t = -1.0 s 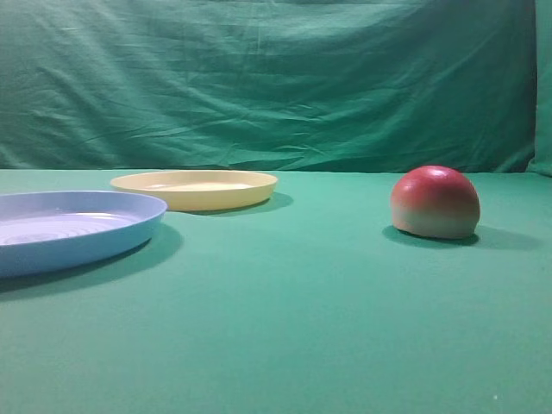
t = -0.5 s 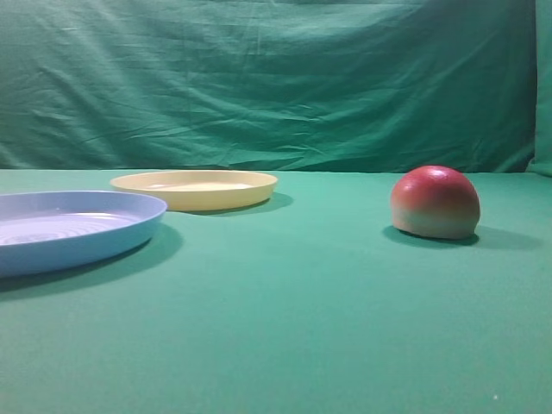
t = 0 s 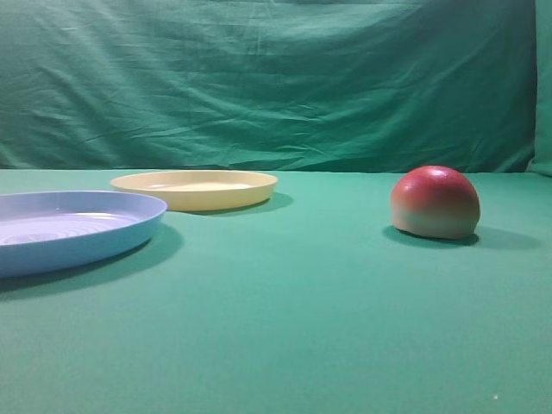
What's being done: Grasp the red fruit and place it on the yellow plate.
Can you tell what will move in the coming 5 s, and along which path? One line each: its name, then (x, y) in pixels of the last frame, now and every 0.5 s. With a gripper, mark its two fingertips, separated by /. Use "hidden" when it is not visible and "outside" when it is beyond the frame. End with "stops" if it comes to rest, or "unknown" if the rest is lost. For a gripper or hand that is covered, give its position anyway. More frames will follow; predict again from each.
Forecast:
red fruit: (435, 203) (435, 203) (435, 203) (435, 203) (435, 203) (435, 203) (435, 203) (432, 200) (359, 160) (230, 99) (211, 165)
black robot gripper: outside outside outside outside outside outside (414, 159)/(487, 158) (400, 213)/(466, 202) (335, 177)/(378, 165) (209, 110)/(246, 102) (179, 159)/(244, 149)

